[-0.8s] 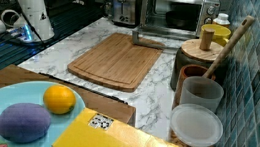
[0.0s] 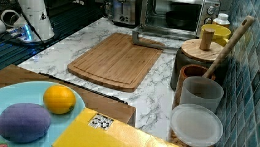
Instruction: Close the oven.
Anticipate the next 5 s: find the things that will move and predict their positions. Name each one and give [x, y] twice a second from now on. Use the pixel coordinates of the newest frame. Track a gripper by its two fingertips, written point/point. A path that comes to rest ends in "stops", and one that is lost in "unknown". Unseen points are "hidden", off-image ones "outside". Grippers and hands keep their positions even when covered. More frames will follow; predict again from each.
robot gripper: outside [164, 8]/[165, 6] [167, 18]/[168, 16] [170, 28]/[171, 26] [168, 38]/[170, 36] [161, 50]/[162, 48] [158, 48]/[160, 46] [157, 44]/[159, 42] [156, 44]/[158, 43] [158, 39]/[161, 39] [161, 35]/[163, 35]

